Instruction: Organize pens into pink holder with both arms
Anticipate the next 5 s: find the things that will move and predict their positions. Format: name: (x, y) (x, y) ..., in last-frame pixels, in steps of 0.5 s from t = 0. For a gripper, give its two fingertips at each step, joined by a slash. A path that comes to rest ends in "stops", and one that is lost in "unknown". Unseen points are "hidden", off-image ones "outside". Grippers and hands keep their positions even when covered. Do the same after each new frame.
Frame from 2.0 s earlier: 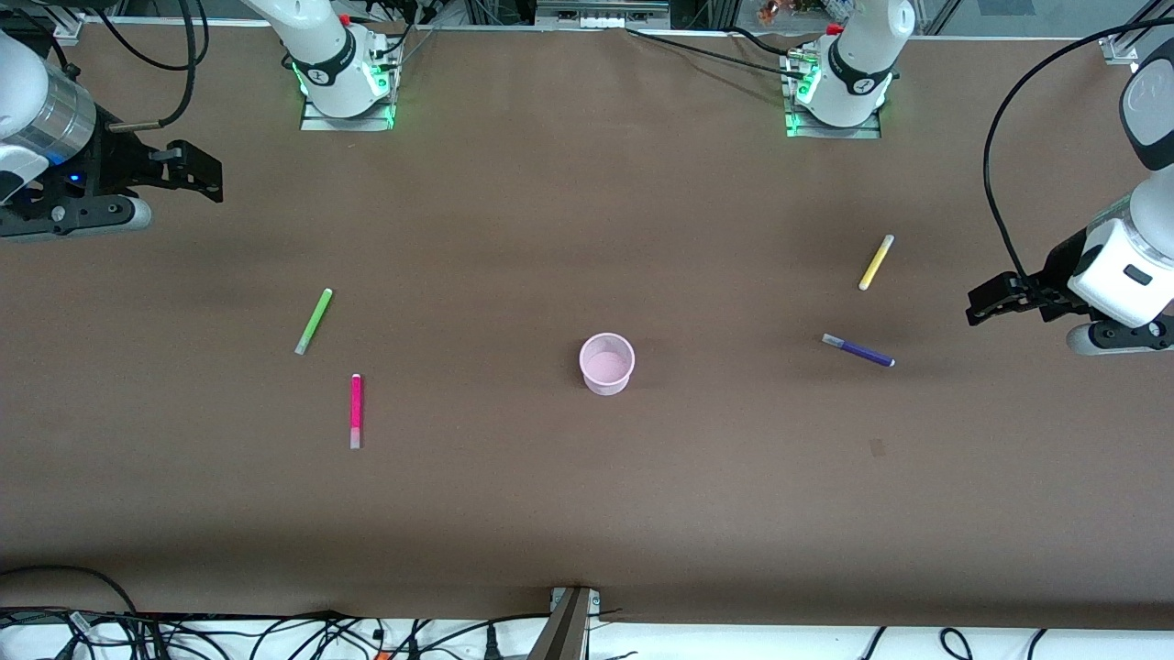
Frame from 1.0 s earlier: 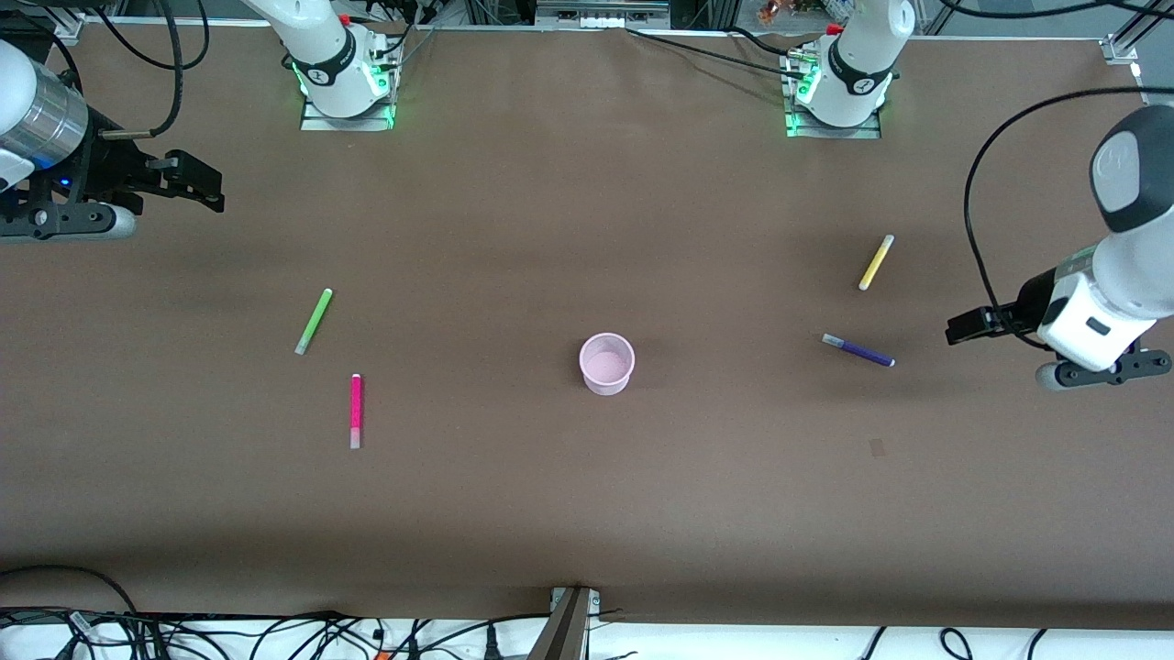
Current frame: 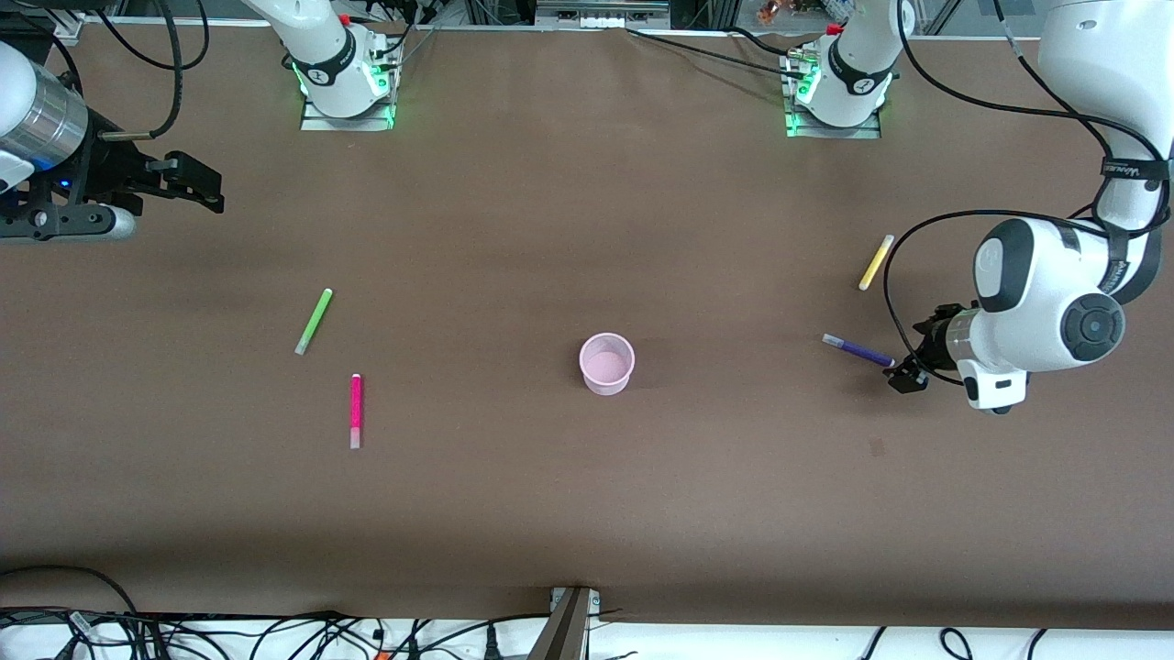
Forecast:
purple pen: (858, 350) (858, 350) (858, 350) (858, 350) (852, 358) (837, 377) (772, 379) (691, 361) (653, 354) (634, 359) (620, 366)
robot's left gripper: (887, 374)/(913, 331) (874, 373)/(894, 330) (868, 377)/(884, 334) (858, 379)/(871, 343) (860, 369)/(864, 356) (865, 387)/(868, 378) (776, 391)/(780, 382) (693, 368)/(697, 359) (654, 364)/(659, 356) (638, 350)/(643, 343) (638, 357)/(645, 351)
robot's right gripper: (143, 209)/(217, 206) (143, 211)/(217, 208) (143, 216)/(217, 214) (143, 218)/(217, 216) (142, 222)/(217, 219) (138, 229)/(212, 227) (131, 231)/(205, 230) (131, 236)/(204, 235) (126, 249)/(193, 251) (122, 261)/(186, 264) (122, 263)/(186, 266)

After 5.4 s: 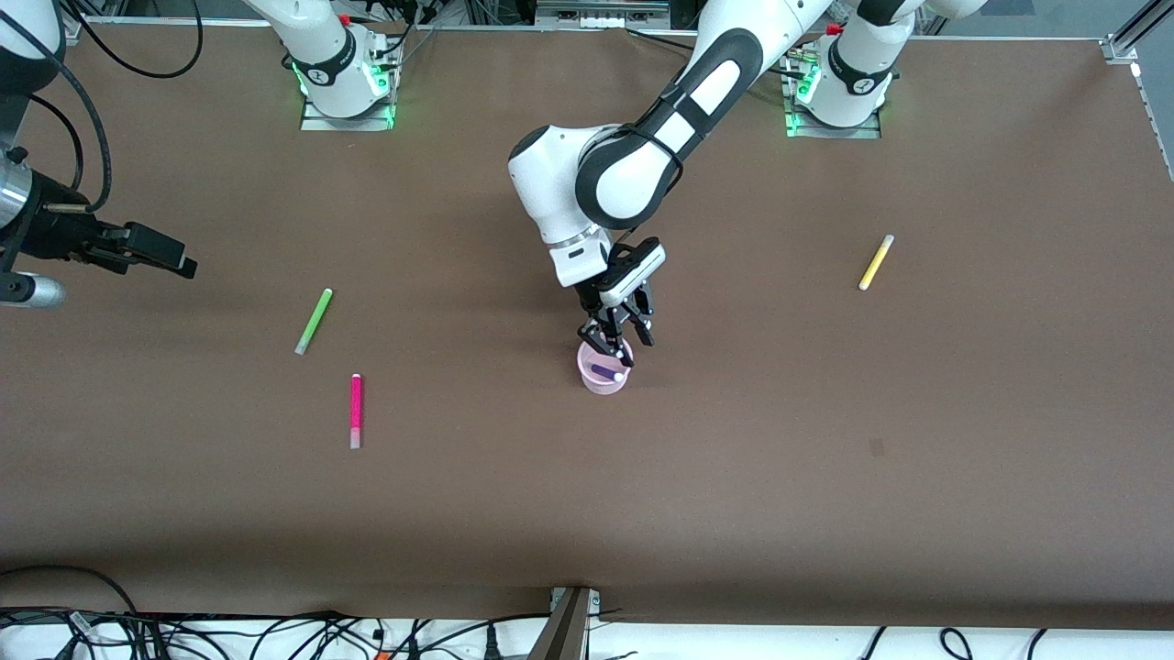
robot's left gripper: (629, 365)/(647, 345) (653, 394)/(685, 353) (775, 403)/(824, 363) (907, 378)/(971, 364) (947, 356)/(1011, 358) stops
robot's right gripper: (129, 267)/(191, 272) (141, 272)/(202, 277) (147, 277)/(207, 282) (142, 273)/(202, 279) (163, 286)/(221, 292) (224, 344)/(277, 349) (266, 364)/(317, 366) (316, 380)/(363, 381) (330, 378)/(369, 380) (339, 379)/(371, 381) (348, 381)/(358, 381)

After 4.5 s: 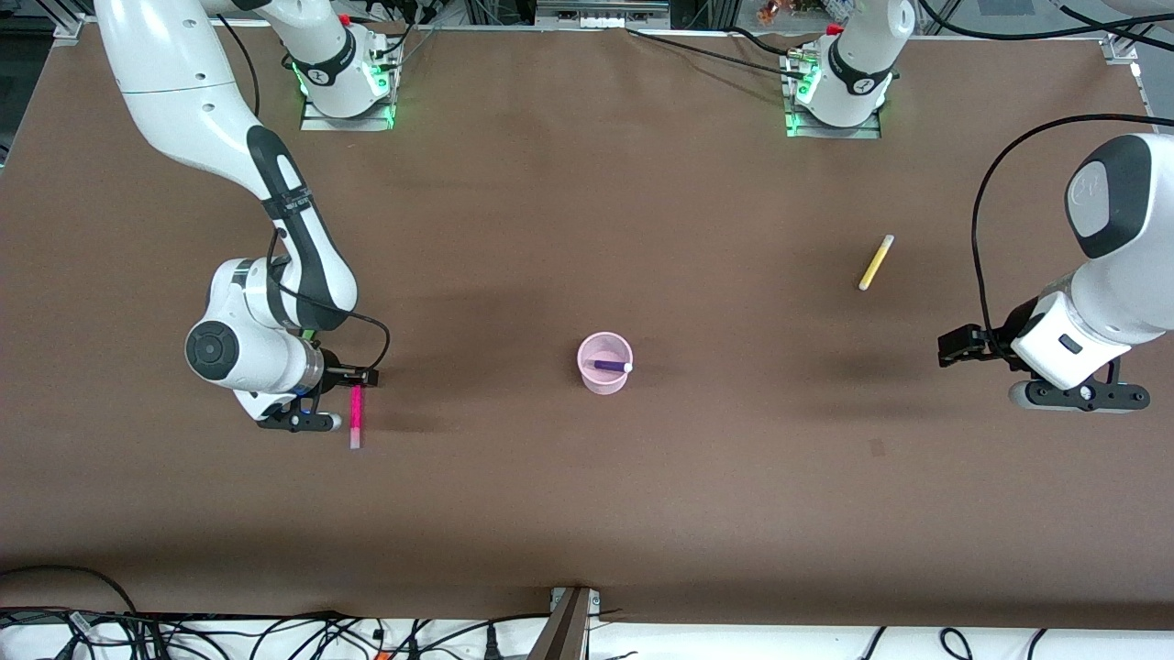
pink pen: (356, 411) (351, 412) (355, 412) (390, 401) (473, 371) (559, 341) (613, 326) (611, 336) (606, 345) stops
robot's right gripper: (338, 379)/(371, 381) (348, 381)/(359, 381) (350, 382)/(358, 383) (378, 369)/(387, 371) (489, 324)/(497, 327) (596, 271)/(604, 275) (637, 274)/(644, 279) (635, 279)/(643, 285) (625, 297)/(631, 302) (618, 304)/(633, 313) (598, 312)/(636, 332)

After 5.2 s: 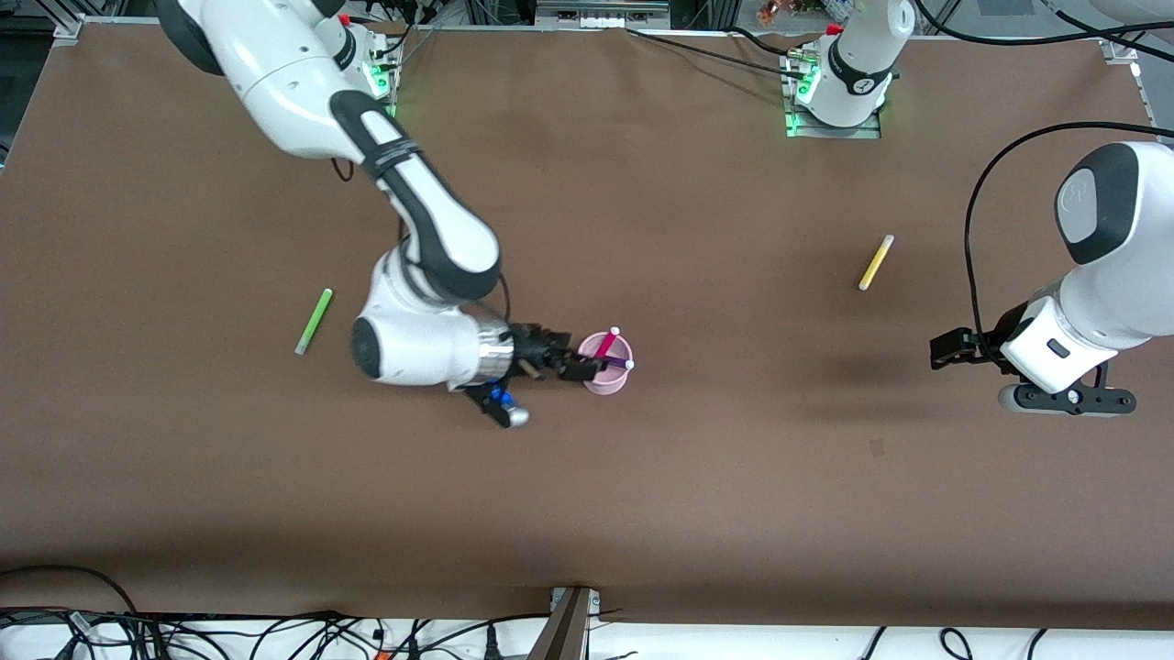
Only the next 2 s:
robot's right gripper: (570, 339)/(605, 362) (472, 372)/(510, 389) (318, 368)/(365, 374) (205, 301)/(270, 296) (180, 241)/(248, 234)

